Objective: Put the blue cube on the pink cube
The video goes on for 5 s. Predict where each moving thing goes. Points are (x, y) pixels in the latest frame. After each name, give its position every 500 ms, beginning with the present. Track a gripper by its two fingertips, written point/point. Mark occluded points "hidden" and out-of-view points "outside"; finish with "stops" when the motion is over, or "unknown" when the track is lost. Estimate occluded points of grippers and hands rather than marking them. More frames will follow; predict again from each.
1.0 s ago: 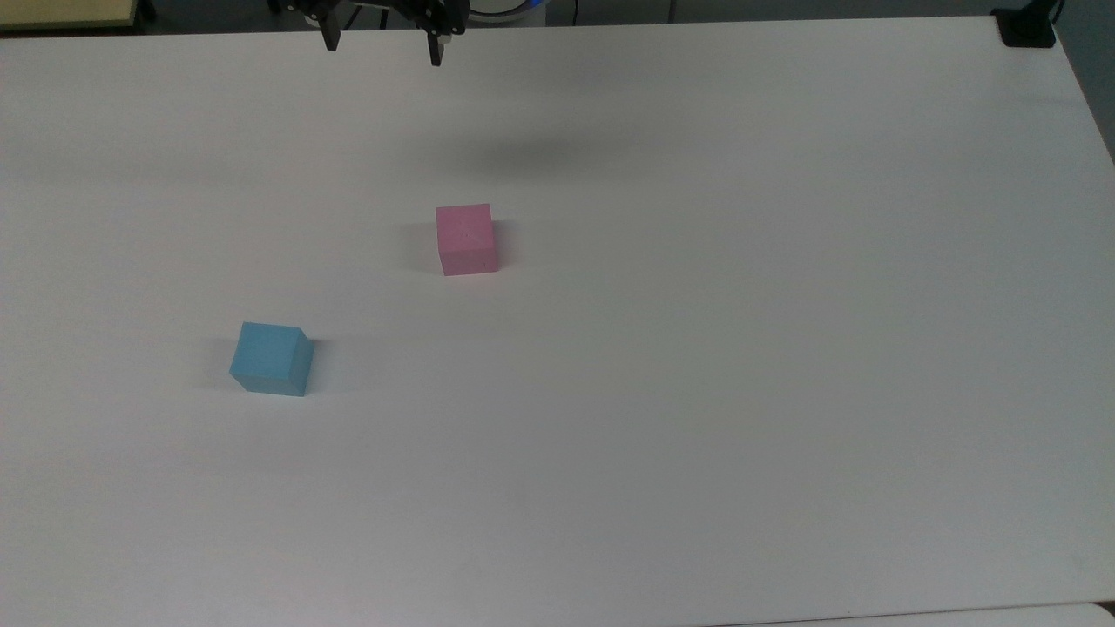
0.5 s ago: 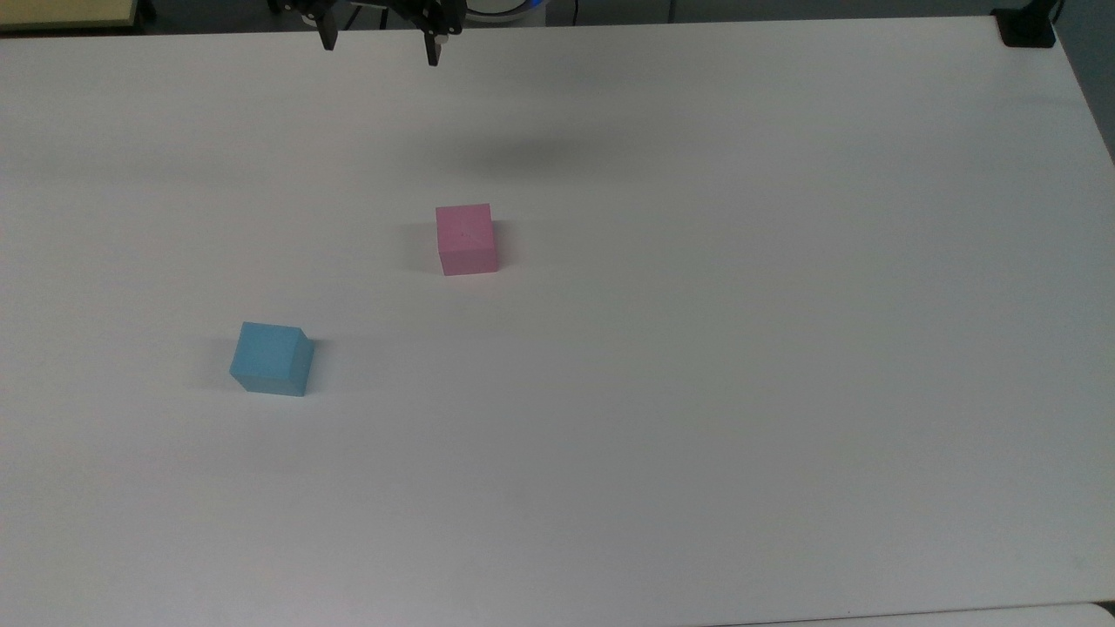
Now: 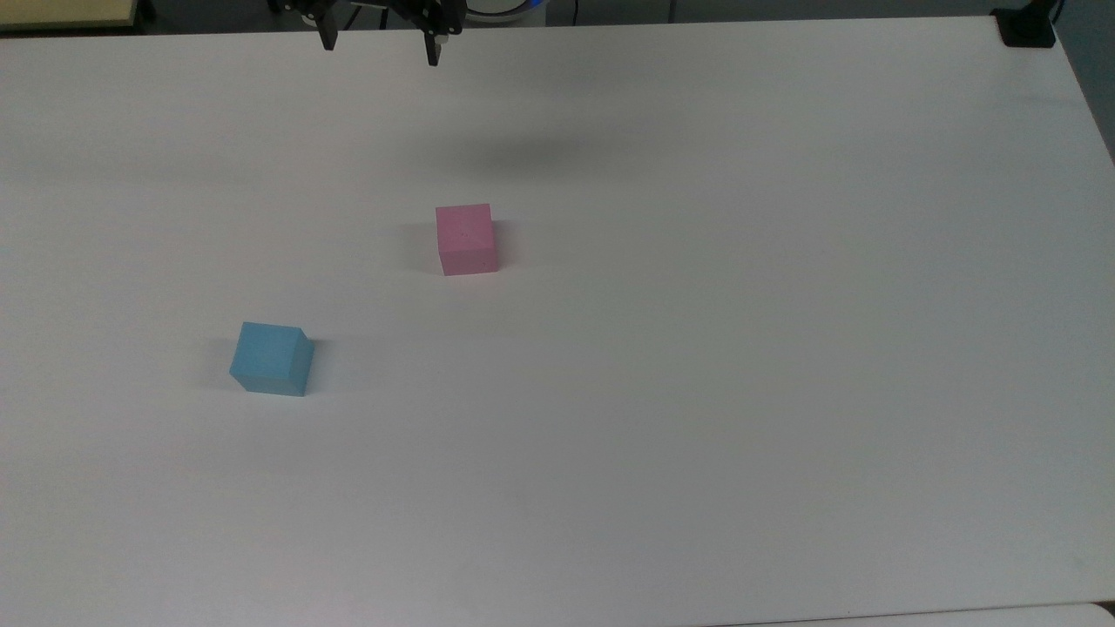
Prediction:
blue cube: (274, 359) (274, 359) (274, 359) (274, 359) (274, 359) (269, 359) (255, 360) (352, 264) (475, 222) (470, 219) (426, 216)
pink cube: (467, 239) (467, 239) (467, 239) (467, 239) (467, 239) (467, 239) (467, 239) (467, 239) (467, 239) (462, 239) (427, 237)
gripper: (336, 44)/(429, 57) (333, 68)/(427, 79) (332, 187)/(419, 192) (336, 231)/(421, 233) (228, 298)/(311, 312) (236, 345)/(312, 365) (238, 358)/(290, 371) (333, 264)/(388, 270) (451, 227)/(502, 226) (449, 225)/(499, 224) (404, 221)/(454, 223)

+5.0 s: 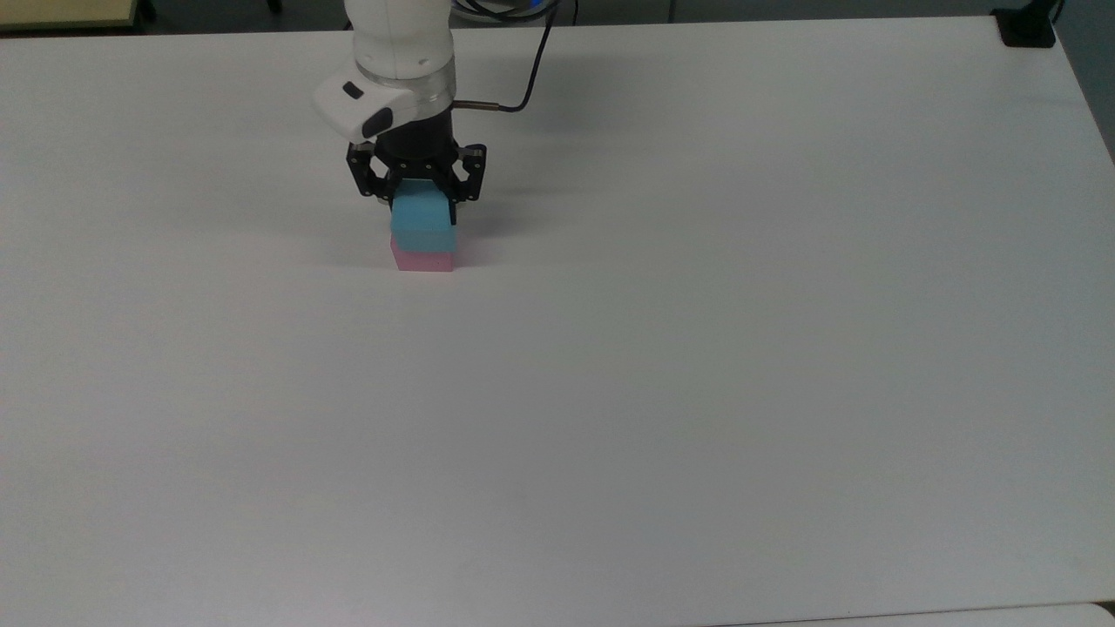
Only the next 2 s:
blue cube: (422, 216) (396, 197) (416, 200) stops
gripper: (401, 221)/(451, 223) (372, 203)/(424, 205) (390, 205)/(448, 206) (383, 200)/(460, 200) (407, 84)/(494, 84)

